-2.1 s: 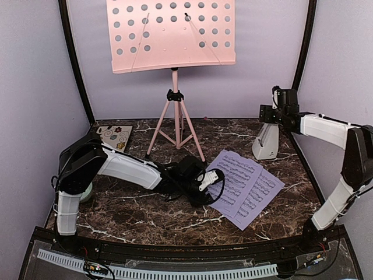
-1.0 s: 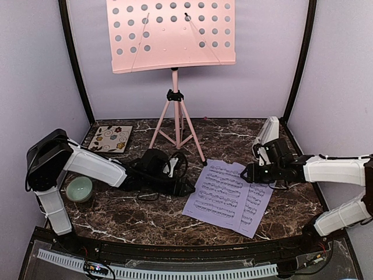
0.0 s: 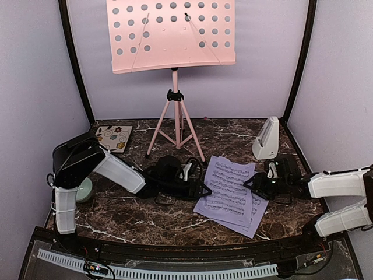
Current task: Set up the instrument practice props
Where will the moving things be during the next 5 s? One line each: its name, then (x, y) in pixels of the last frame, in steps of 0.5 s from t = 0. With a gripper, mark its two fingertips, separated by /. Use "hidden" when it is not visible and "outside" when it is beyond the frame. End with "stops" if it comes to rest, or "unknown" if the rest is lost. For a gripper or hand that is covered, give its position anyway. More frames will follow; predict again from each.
sheet music page: (227, 189) (230, 188) (229, 188) (230, 188) (233, 188) (232, 188) (227, 187) (230, 186) (233, 187) (237, 174) (246, 153)
robot's left gripper: (202, 195)/(211, 194) (203, 195)/(211, 193) (204, 195)/(212, 193) (205, 195)/(213, 193) (205, 194)/(213, 193) (205, 194)/(213, 193) (207, 194)/(214, 192) (207, 194)/(213, 193) (207, 194)/(214, 193) (205, 192)/(213, 192) (183, 160)/(193, 163)
robot's right gripper: (244, 184)/(252, 190) (249, 179)/(256, 186) (249, 186)/(252, 189) (248, 181)/(252, 185) (246, 183)/(254, 189) (249, 186)/(253, 188) (246, 186)/(248, 188) (246, 183)/(249, 186) (247, 181)/(254, 185) (254, 173)/(254, 173) (263, 151)/(263, 151)

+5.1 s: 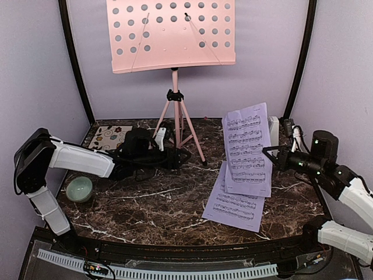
pink music stand: (173, 76) (173, 76) (173, 76) (176, 75) (176, 74) (177, 74) (177, 74) (177, 74) (176, 76) (172, 80) (174, 87)
sheet music page: (247, 150) (251, 148) (253, 146) (254, 146) (255, 145) (255, 145) (255, 145) (255, 145) (254, 145) (253, 142) (253, 139)
robot's left gripper: (180, 154)/(191, 156) (167, 134)/(176, 135) (172, 131)/(179, 132) (176, 124)/(184, 124) (180, 124)/(183, 124) (177, 133)/(185, 134) (151, 129)/(162, 133) (159, 125)/(167, 131) (163, 131)/(165, 133) (161, 140)/(163, 142) (160, 149)/(162, 151)
robot's right gripper: (264, 150)/(264, 150) (268, 147)/(268, 147) (269, 146)/(269, 146) (270, 145)/(270, 145) (271, 144)/(271, 144) (271, 145)/(272, 145) (271, 145)/(271, 145) (271, 145)/(271, 145) (270, 145)/(270, 145) (269, 142)/(269, 142) (270, 139)/(270, 139)

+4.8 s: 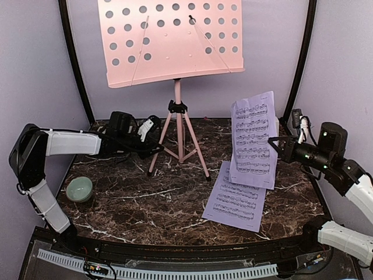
sheet music page: (254, 140) (251, 139) (242, 146) (231, 129) (222, 88) (219, 58) (220, 32) (215, 27) (208, 25) (203, 24) (203, 24)
robot's left gripper: (162, 147)/(164, 149) (158, 148)/(163, 155) (139, 149)/(147, 156) (101, 119)/(113, 123) (93, 72)/(104, 77) (119, 56)/(130, 65) (134, 48)/(145, 53) (135, 45)/(144, 47) (136, 42)/(144, 43) (141, 43)/(143, 43) (140, 43)/(141, 44)
robot's right gripper: (269, 140)/(270, 140) (270, 139)/(270, 139) (268, 152)/(268, 152) (268, 134)/(268, 134) (263, 95)/(263, 94) (259, 63)/(259, 62) (256, 40)/(256, 40) (246, 36)/(246, 36) (238, 32)/(238, 32) (233, 33)/(233, 33) (233, 33)/(233, 33)

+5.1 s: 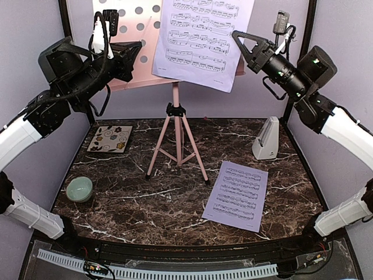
sheet music page: (203, 24) (185, 27) (167, 24) (158, 25) (155, 24) (152, 24) (148, 24) (147, 24) (145, 24) stops
robot's left gripper: (139, 44)/(140, 44) (145, 42)/(146, 42) (149, 42)/(149, 43) (150, 43)/(151, 43) (151, 42)/(152, 43) (151, 42)/(152, 42) (153, 41)/(154, 42) (146, 38)/(156, 43) (135, 39)/(150, 46) (82, 48)/(101, 50) (98, 63)/(107, 64)
robot's right gripper: (233, 33)/(234, 33) (218, 34)/(218, 34) (200, 27)/(200, 26) (186, 32)/(186, 32) (189, 25)/(189, 25) (182, 29)/(182, 29) (179, 27)/(179, 27) (177, 28)/(177, 28) (174, 28)/(174, 28) stops

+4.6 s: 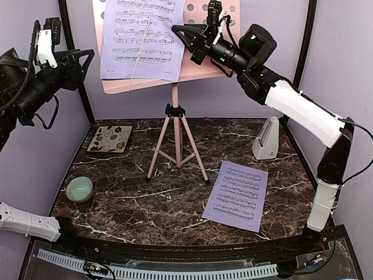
robot's left gripper: (83, 52)/(95, 53) (106, 66)/(114, 68) (113, 66)/(113, 66) (111, 77)/(112, 77) (109, 77)/(109, 77) (108, 80)/(113, 80) (93, 79)/(109, 79) (90, 80)/(109, 81) (95, 99)/(115, 103) (113, 131)/(131, 136) (137, 157)/(155, 162)
robot's right gripper: (174, 29)/(174, 28) (174, 29)/(174, 29) (174, 29)/(174, 29) (173, 28)/(174, 28) (171, 27)/(172, 26) (167, 26)/(172, 22) (165, 35)/(185, 20) (167, 30)/(189, 15) (175, 25)/(194, 11) (196, 48)/(212, 34) (214, 96)/(227, 83)

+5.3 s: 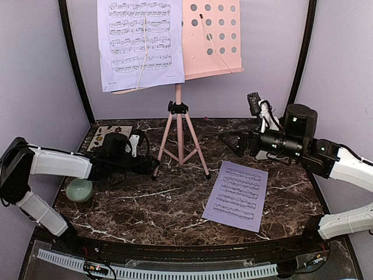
sheet music page: (236, 195) (236, 195) (236, 195) (234, 195) (229, 194) (224, 192) (229, 195) (229, 196) (230, 194) (234, 187) (239, 179)
robot's left gripper: (142, 159)/(159, 163) (144, 152)/(158, 154) (144, 149)/(158, 152) (166, 190)/(176, 194) (185, 207)/(198, 206) (196, 204)/(207, 201) (196, 204)/(208, 201) (197, 204)/(208, 201) (198, 203)/(209, 201) (197, 203)/(209, 200) (190, 191)/(201, 193)
robot's right gripper: (220, 135)/(233, 126) (231, 159)/(247, 161) (255, 178)/(267, 187) (257, 187)/(268, 195) (247, 184)/(256, 190) (243, 179)/(250, 186) (249, 185)/(259, 194) (254, 191)/(263, 200) (250, 189)/(253, 194) (251, 191)/(251, 191) (256, 172)/(256, 172)

